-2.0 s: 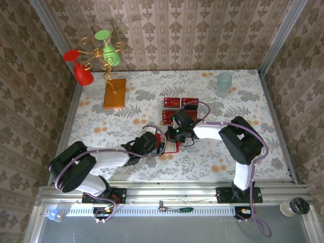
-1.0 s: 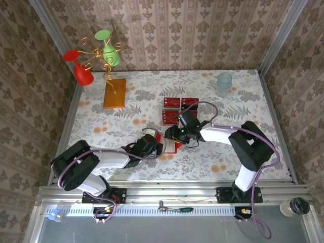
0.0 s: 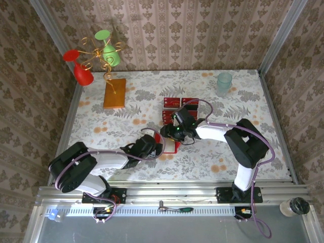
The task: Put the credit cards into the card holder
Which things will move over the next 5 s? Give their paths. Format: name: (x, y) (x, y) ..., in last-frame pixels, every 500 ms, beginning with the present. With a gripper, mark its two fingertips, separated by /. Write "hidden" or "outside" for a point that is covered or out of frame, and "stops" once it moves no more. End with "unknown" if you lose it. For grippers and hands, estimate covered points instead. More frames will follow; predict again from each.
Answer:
clear stand with red cards: (180, 111) (180, 111) (180, 111) (180, 111) (180, 111) (180, 111) (180, 111) (180, 111) (180, 111) (184, 107) (186, 104)
robot's left gripper: (147, 142)/(159, 145) (132, 135)/(149, 136) (121, 138)/(139, 137) (123, 141)/(140, 139) (125, 139)/(142, 138) (129, 138)/(146, 138) (133, 140)/(150, 140) stops
robot's right gripper: (161, 135)/(167, 137) (152, 134)/(161, 137) (143, 138)/(153, 142) (144, 137)/(154, 141) (154, 136)/(155, 136) (154, 139)/(155, 139) (159, 130)/(159, 131) (164, 127)/(164, 127) (162, 124)/(162, 124) (164, 117)/(164, 117) (169, 108)/(170, 108)

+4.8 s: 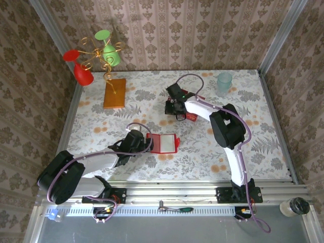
red VIP credit card: (189, 116) (189, 116) (189, 116) (189, 115) (189, 116) (188, 116) hidden hidden hidden (159, 138) (159, 141)
robot's right gripper: (170, 111)/(170, 111) (168, 111)/(169, 111) (177, 108)/(185, 107) (187, 111)/(193, 109) (189, 114)/(194, 112) (189, 113)/(191, 113) (187, 114)/(188, 114) (183, 110)/(183, 110) (170, 119)/(171, 119) (161, 133)/(161, 133) (161, 140)/(161, 140)

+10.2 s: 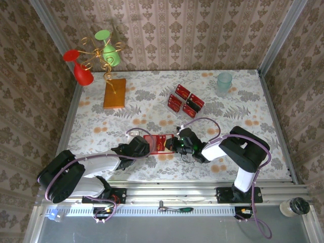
red VIP credit card: (161, 143) (160, 144) (158, 144) (156, 144) (155, 144) (153, 144) (151, 144) (151, 145) stops
robot's left gripper: (127, 146)/(145, 146) (127, 146)/(145, 146) (127, 146)/(145, 146) (127, 146)/(144, 146) (127, 146)/(144, 146) (127, 145)/(144, 145) (123, 147)/(141, 146) (123, 147)/(141, 147) (122, 147)/(140, 146) (120, 147)/(137, 144) (120, 147)/(137, 144)
robot's right gripper: (165, 144)/(165, 144) (165, 145)/(166, 145) (161, 144)/(162, 144) (162, 143)/(165, 143) (161, 142)/(161, 142) (156, 143)/(156, 143) (155, 142)/(155, 143) (156, 147)/(156, 147) (153, 148)/(154, 148) (154, 143)/(155, 143) (154, 138)/(154, 138)

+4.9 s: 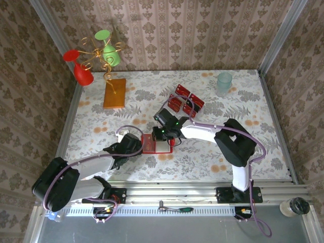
red card holder wallet: (157, 144) (157, 144) (156, 144) (156, 144) (161, 143) (164, 144) stops
red VIP credit card: (149, 144) (149, 144) (148, 144) (148, 144) (154, 143) (156, 144) (157, 144) (157, 144) (157, 144) hidden hidden
robot's left gripper: (120, 147)/(137, 144) (119, 147)/(137, 144) (120, 147)/(137, 144) (120, 146)/(137, 144) (121, 142)/(139, 140) (135, 134)/(153, 134) (141, 133)/(159, 133) (144, 134)/(162, 135) (144, 139)/(162, 140) stops
robot's right gripper: (154, 137)/(154, 137) (155, 141)/(155, 141) (156, 137)/(158, 137) (169, 138)/(177, 137) (181, 140)/(181, 140) (180, 136)/(191, 136) (190, 124)/(208, 126) (184, 133)/(190, 134) (171, 138)/(171, 138) (173, 138)/(174, 138) (174, 138)/(175, 138)

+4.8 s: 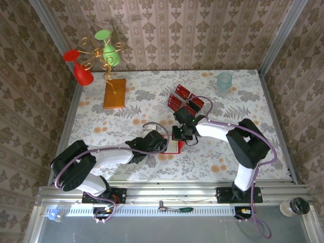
robot's left gripper: (146, 140)/(163, 141) (146, 140)/(163, 141) (147, 142)/(163, 143) (147, 143)/(162, 144) (147, 143)/(162, 144) (147, 143)/(162, 144) (143, 140)/(160, 141) (128, 139)/(145, 138) (126, 140)/(144, 139) (127, 142)/(144, 140) (130, 142)/(147, 141)
robot's right gripper: (175, 137)/(175, 137) (172, 139)/(172, 139) (170, 139)/(171, 139) (169, 136)/(174, 137) (169, 138)/(174, 139) (166, 138)/(171, 139) (160, 137)/(168, 139) (147, 135)/(157, 137) (147, 138)/(157, 140) (155, 138)/(157, 138) (159, 144)/(160, 144)

